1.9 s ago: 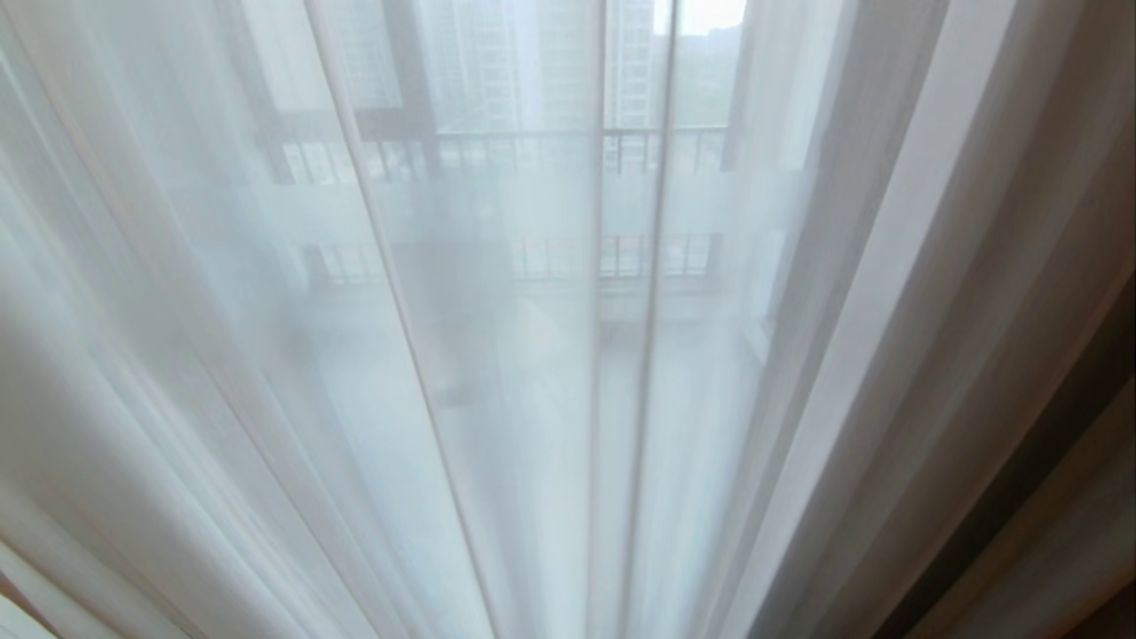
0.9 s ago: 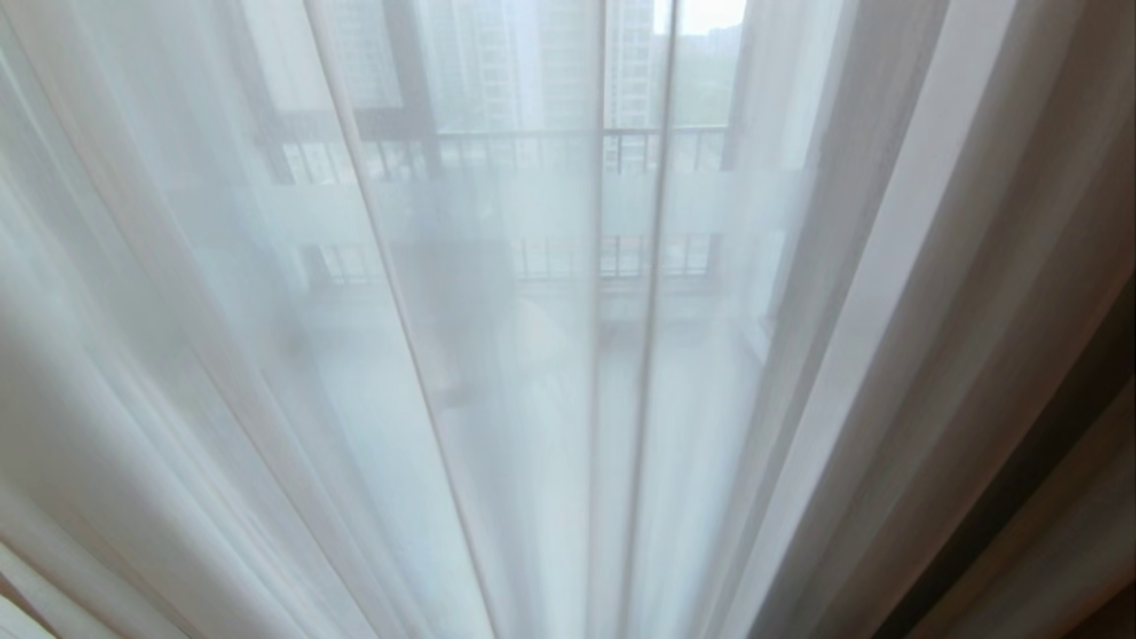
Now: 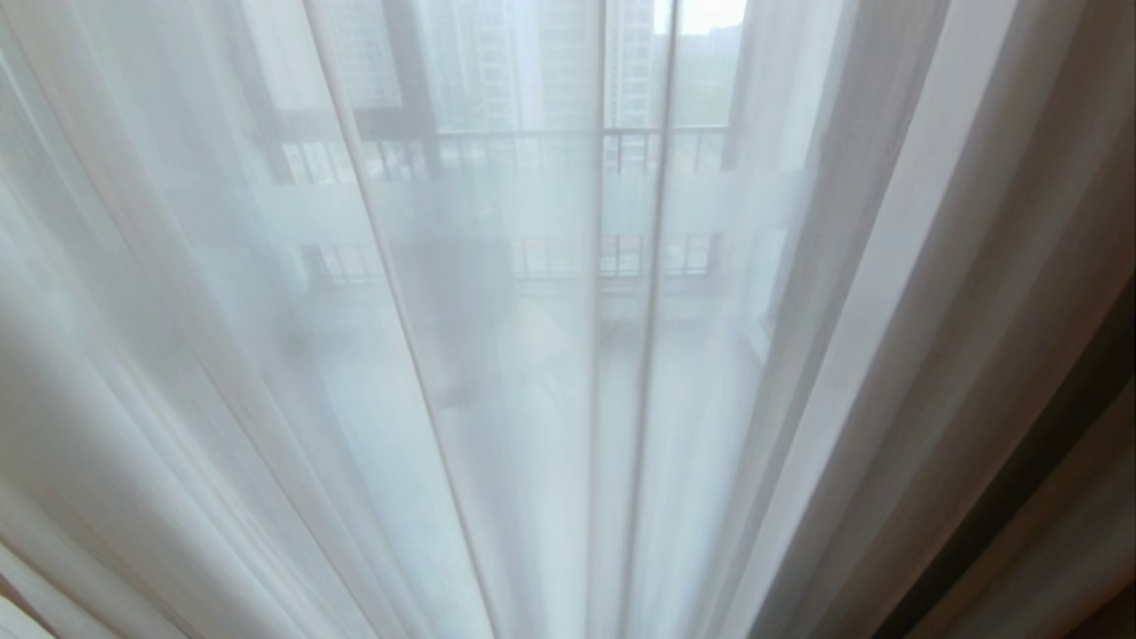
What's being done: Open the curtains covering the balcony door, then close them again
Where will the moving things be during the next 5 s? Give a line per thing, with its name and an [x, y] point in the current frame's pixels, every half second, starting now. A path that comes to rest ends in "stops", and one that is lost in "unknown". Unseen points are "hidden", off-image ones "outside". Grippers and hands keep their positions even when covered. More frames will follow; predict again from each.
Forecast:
brown fabric curtain: [1054, 525] [1054, 525] [1054, 525] [1052, 527] [1051, 527] [1051, 524] [1054, 527] [1039, 488] [1026, 425] [1004, 375] [972, 356]

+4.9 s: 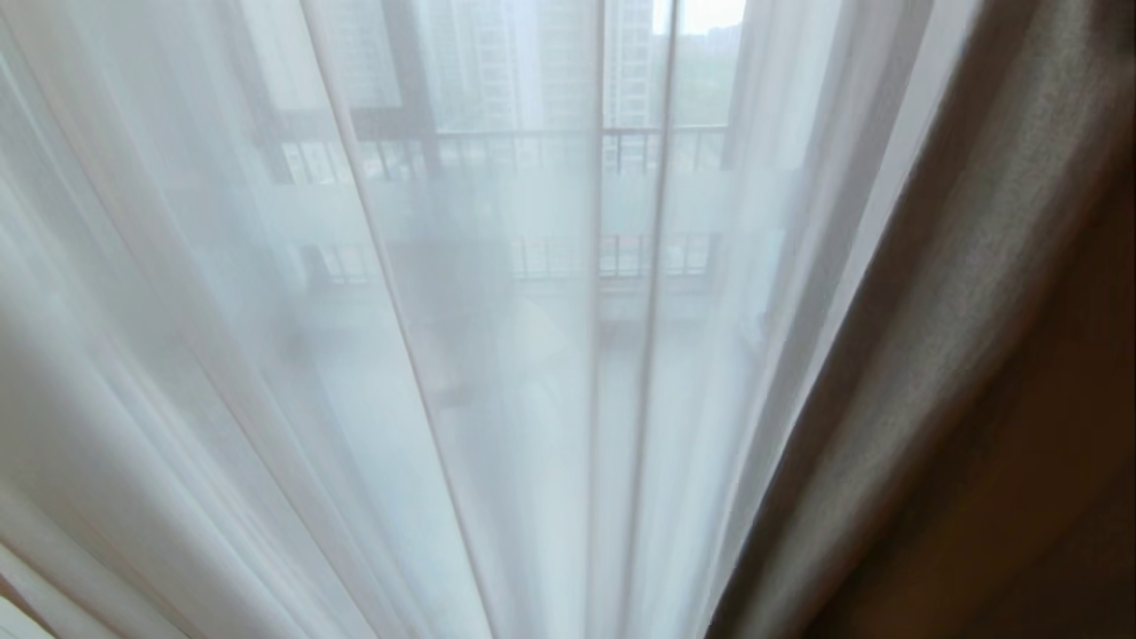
brown fabric curtain: [974, 357] [967, 352] [959, 348] [951, 345] [941, 346] [930, 346] [916, 348] [898, 348] [885, 349] [872, 348] [864, 348]
robot's right gripper: outside outside outside outside outside [859, 10] [812, 16] [749, 25] [714, 45] [668, 66] [656, 76]

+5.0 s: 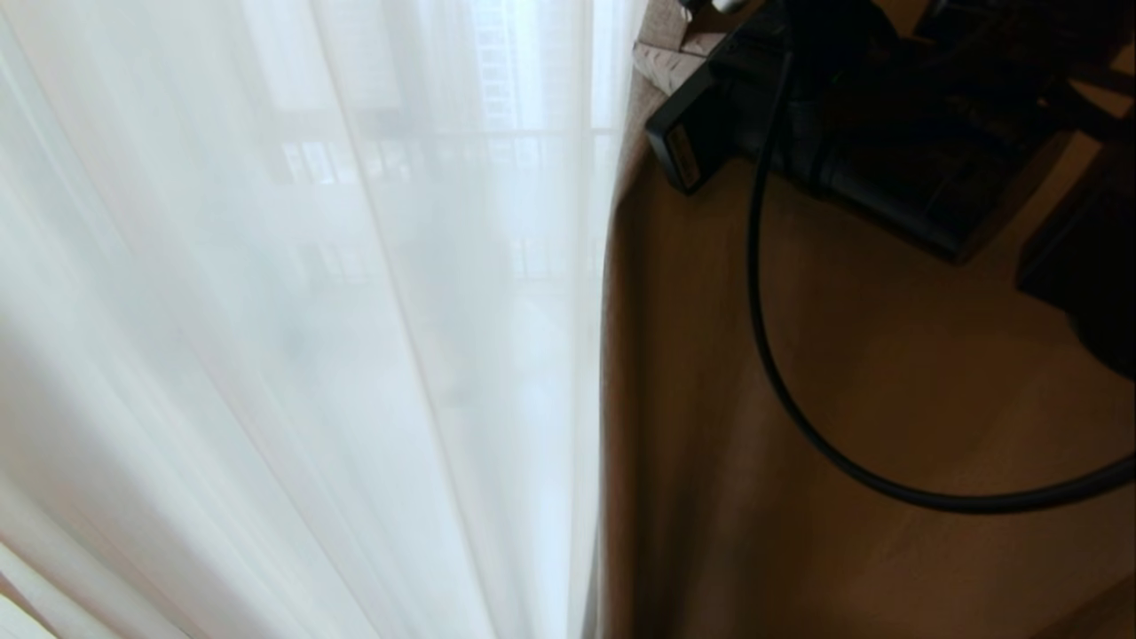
brown fabric curtain: [864, 348] [872, 348] [912, 357] [990, 399] [1038, 506] [1058, 544] [1054, 535] [1050, 527] stops
robot's right gripper: [656, 76] [680, 59] [856, 23] [1079, 36] outside outside stops

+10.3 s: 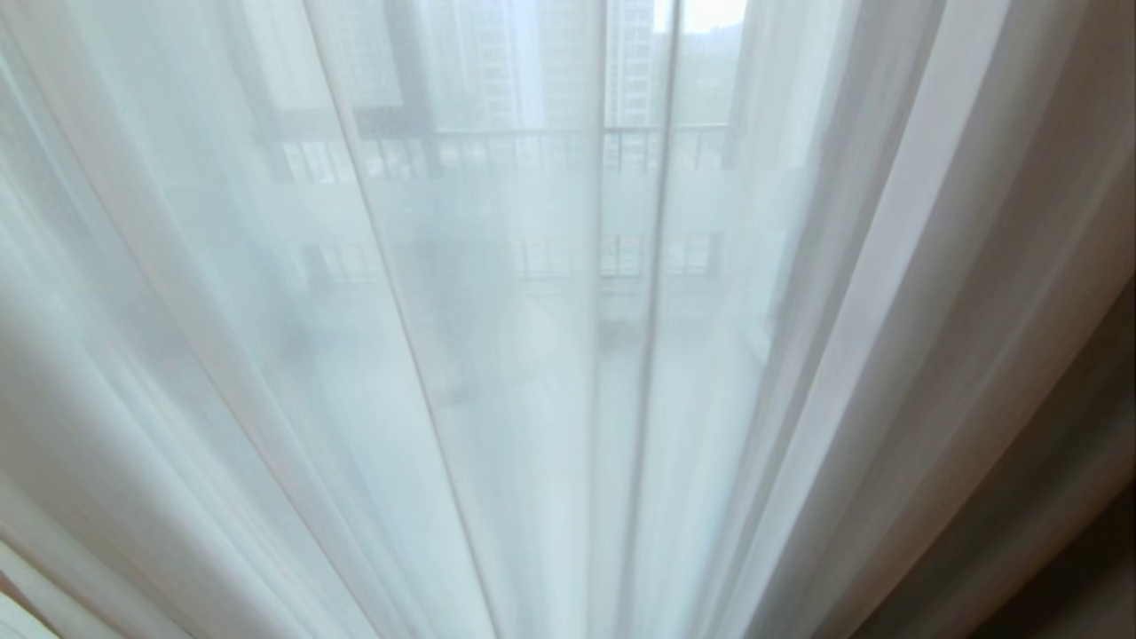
brown fabric curtain: [1045, 520] [1048, 520] [1039, 471] [1012, 407] [982, 370] [953, 350] [920, 337] [897, 332] [903, 336] [925, 341] [950, 345]

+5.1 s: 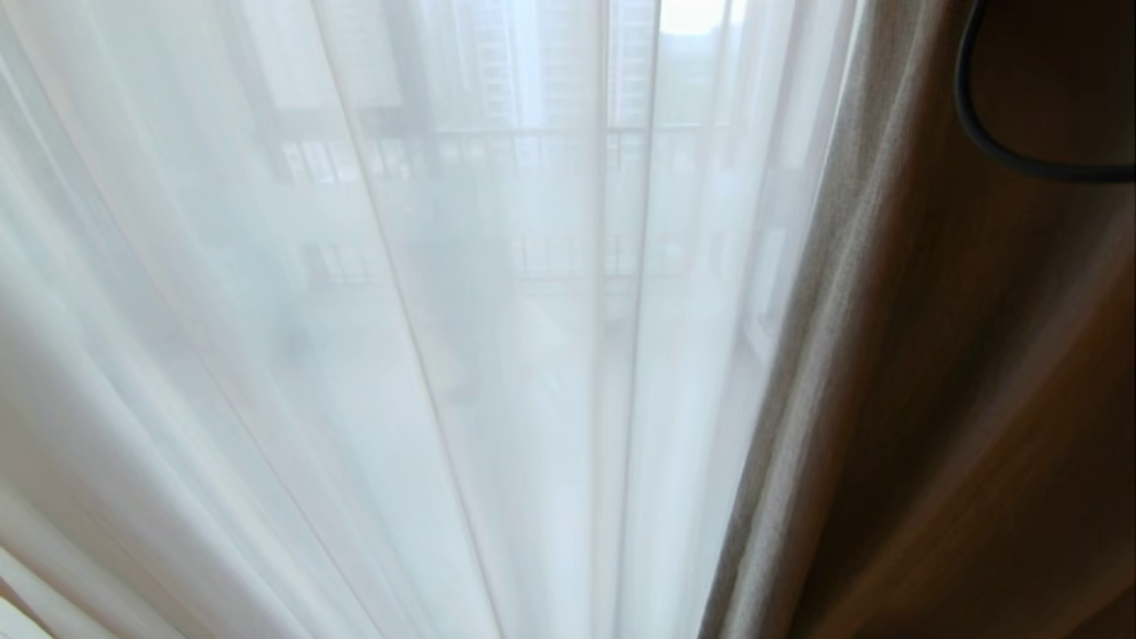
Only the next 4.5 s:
brown fabric curtain: [957, 346] [928, 336] [905, 328] [742, 315] [599, 308] [575, 314] [577, 312] [574, 315] stops

